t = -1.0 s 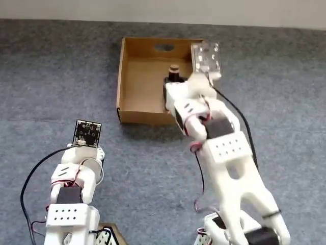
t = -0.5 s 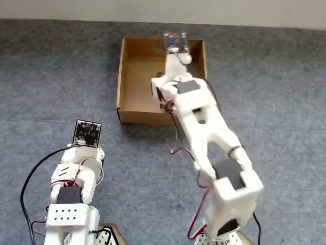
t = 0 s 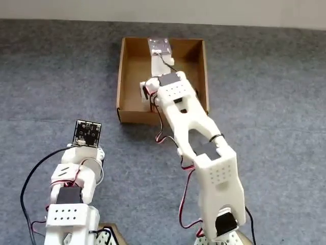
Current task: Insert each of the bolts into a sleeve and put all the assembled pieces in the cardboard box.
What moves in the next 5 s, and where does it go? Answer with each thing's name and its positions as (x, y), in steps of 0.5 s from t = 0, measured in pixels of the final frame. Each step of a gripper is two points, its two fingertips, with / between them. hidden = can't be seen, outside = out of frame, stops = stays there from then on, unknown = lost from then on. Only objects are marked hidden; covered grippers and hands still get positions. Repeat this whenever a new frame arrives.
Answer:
bolt assembled in black sleeve: (155, 97) (162, 100) stops
left gripper: (91, 159)/(96, 160) (91, 159)/(96, 160) (91, 159)/(96, 160) (91, 159)/(96, 160) (91, 159)/(96, 160) (91, 159)/(96, 160) (91, 159)/(96, 160) (91, 159)/(96, 160) (91, 160)/(96, 161) (93, 165)/(98, 166) (94, 169)/(99, 170)
right gripper: (151, 99)/(160, 97) (157, 101)/(166, 100) (156, 102)/(166, 100) (159, 94)/(174, 92) (180, 87)/(200, 87) (199, 105)/(224, 107) (202, 125)/(230, 136) (200, 140)/(226, 154) (195, 156)/(218, 164) stops

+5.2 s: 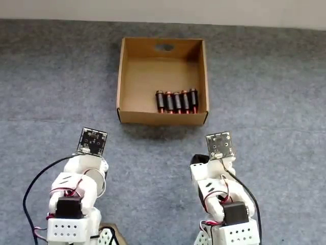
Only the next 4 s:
left gripper: (94, 169)/(99, 170) (97, 181)/(101, 182) stops
right gripper: (195, 156)/(216, 163) (198, 164)/(216, 168) (213, 174)/(224, 177) (223, 182)/(230, 184) (215, 177)/(226, 180) (210, 174)/(223, 178) stops

